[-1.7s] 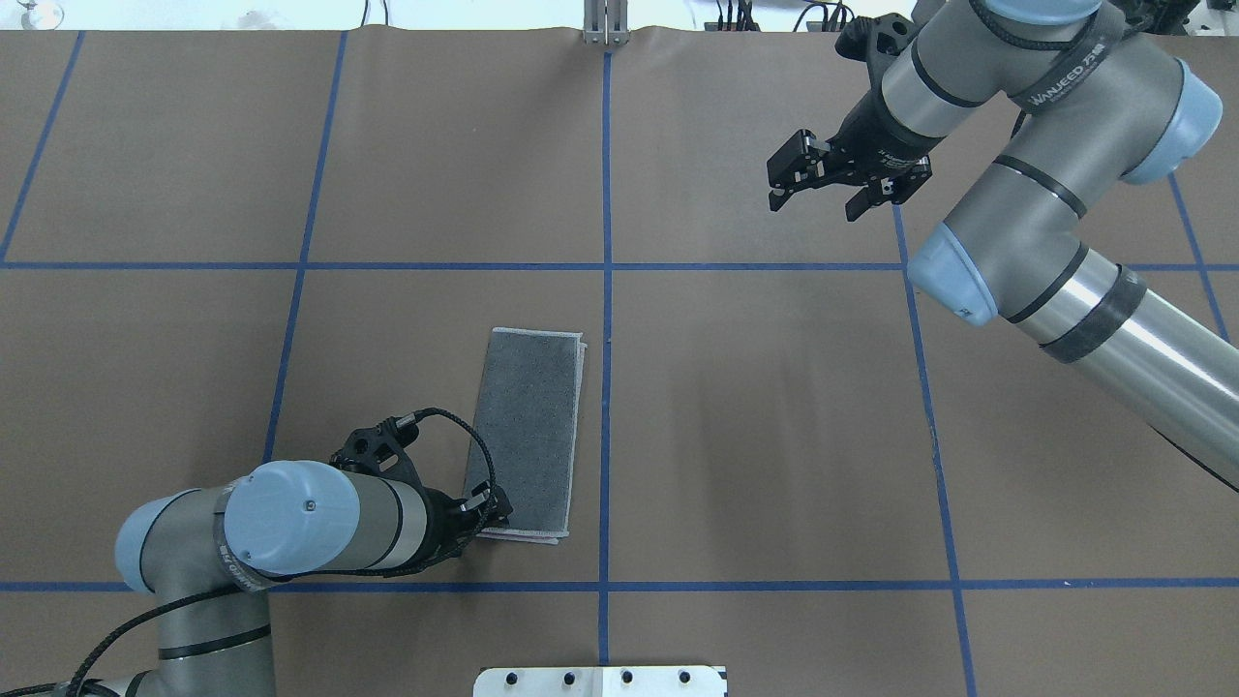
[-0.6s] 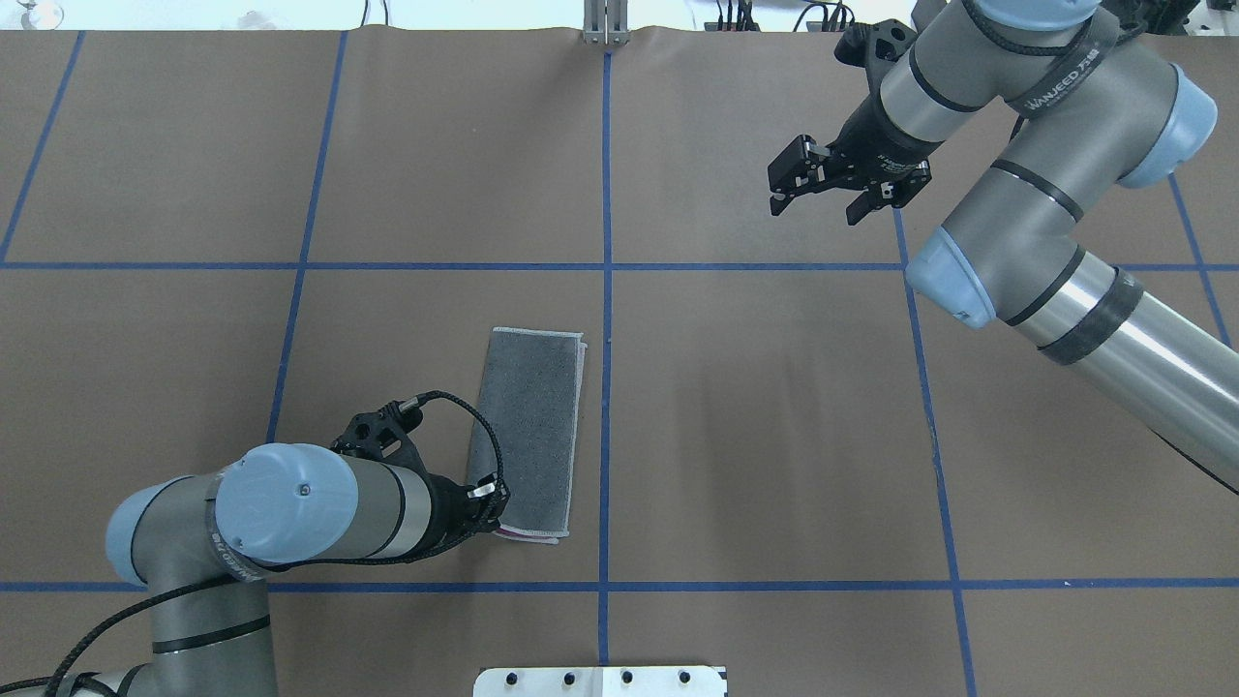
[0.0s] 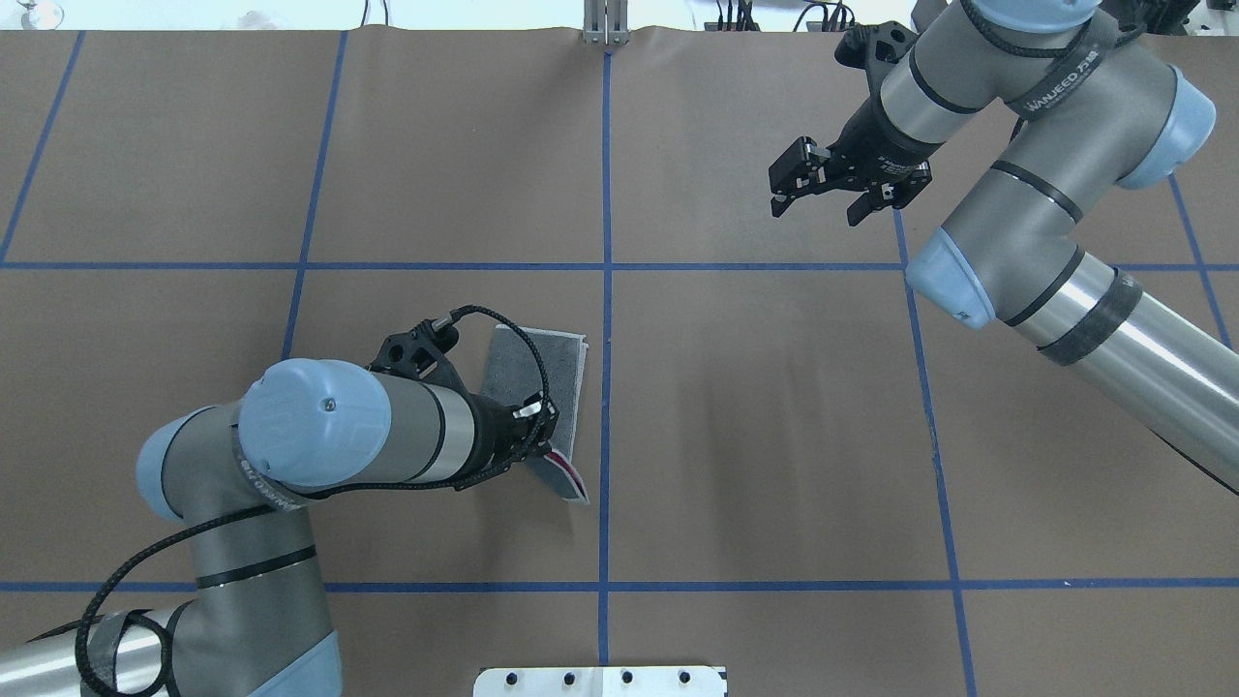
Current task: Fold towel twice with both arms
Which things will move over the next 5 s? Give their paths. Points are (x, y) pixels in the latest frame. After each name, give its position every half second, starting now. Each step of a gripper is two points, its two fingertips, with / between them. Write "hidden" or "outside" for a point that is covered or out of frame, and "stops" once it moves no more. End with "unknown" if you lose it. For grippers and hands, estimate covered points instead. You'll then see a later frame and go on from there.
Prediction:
grey towel with pink inner side: (532, 412) (532, 389) (532, 378) stops
robot's left gripper: (542, 446)/(543, 446) (542, 355)/(542, 354) (524, 329)/(525, 328) (506, 344)/(527, 324) (485, 336)/(536, 287) (504, 338)/(554, 289) (499, 329)/(548, 284) (489, 307)/(538, 261) (440, 224)/(494, 178) (254, 157)/(329, 142) (37, 127)/(123, 126)
robot's right gripper: (776, 211)/(846, 219) (777, 212)/(847, 220) (777, 213)/(847, 221) (776, 214)/(845, 222) (776, 214)/(846, 222) (777, 215)/(847, 223) (778, 215)/(847, 223) (779, 214)/(848, 222) (784, 186)/(853, 193) (805, 157)/(873, 158) (867, 151)/(935, 148)

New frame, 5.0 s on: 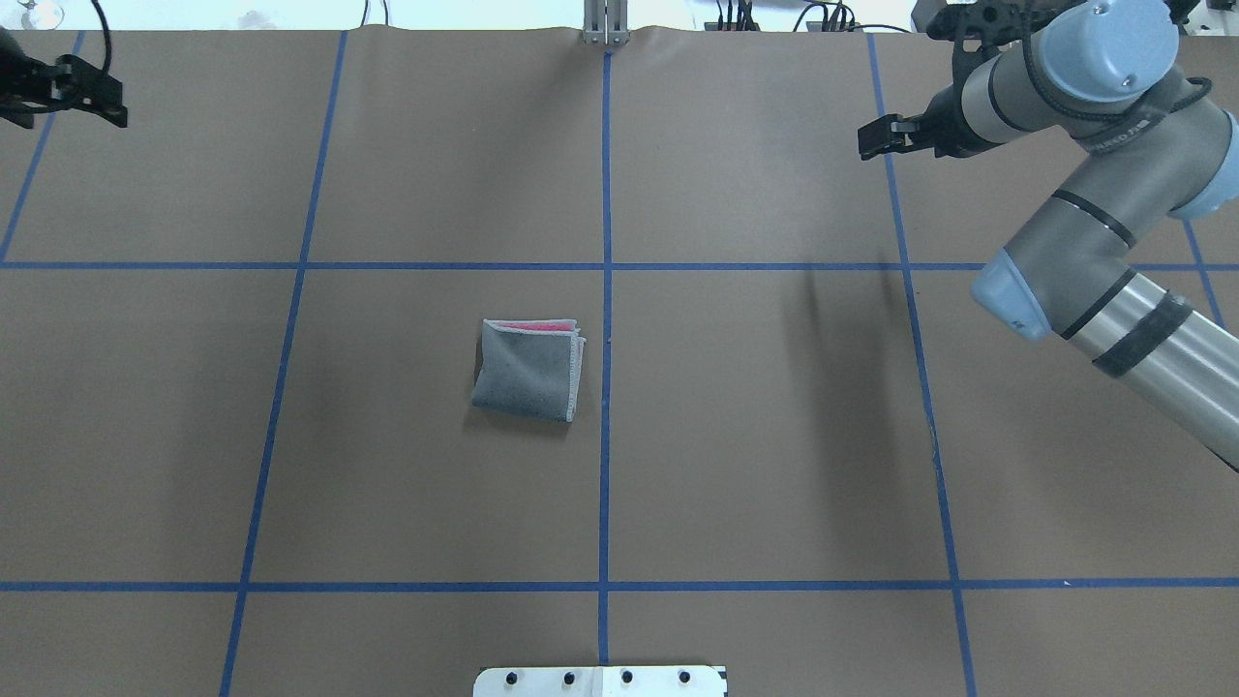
robot's left gripper: (37, 127)/(123, 126) outside/(25, 177) outside outside outside outside outside stops
robot's right gripper: (867, 151)/(935, 148) (985, 118)/(1058, 109) (1192, 95)/outside outside outside outside outside outside outside outside outside

